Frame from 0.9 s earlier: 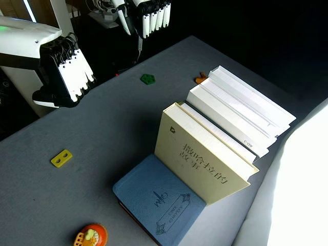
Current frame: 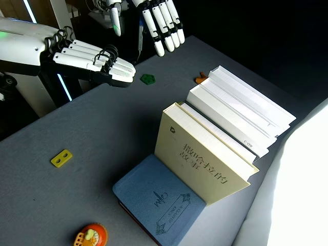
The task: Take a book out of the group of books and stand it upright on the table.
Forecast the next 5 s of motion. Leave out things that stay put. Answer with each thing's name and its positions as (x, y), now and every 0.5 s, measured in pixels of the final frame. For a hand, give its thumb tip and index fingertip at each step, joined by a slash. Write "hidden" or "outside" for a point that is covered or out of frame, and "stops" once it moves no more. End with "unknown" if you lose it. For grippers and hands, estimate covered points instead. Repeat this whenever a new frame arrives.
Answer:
black hardcover book: (203, 147) (203, 147) (203, 147) (203, 147) (203, 147) (202, 148) (198, 143) (187, 130) (178, 125) (173, 127) (169, 130)
left robot hand: (90, 61)/(135, 71) (114, 66)/(160, 75) (135, 66)/(188, 75) (163, 65)/(210, 85) (173, 69)/(219, 94) (170, 78)/(210, 109) (162, 73)/(201, 100) (142, 64)/(180, 81) (127, 65)/(162, 78) (118, 73)/(150, 88) (109, 81)/(139, 98)

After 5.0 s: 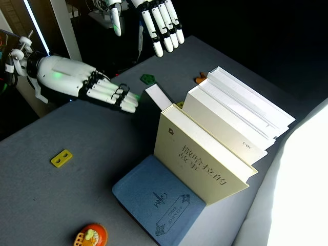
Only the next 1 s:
left robot hand: (109, 81)/(139, 98) (101, 80)/(131, 95) (91, 71)/(125, 86)

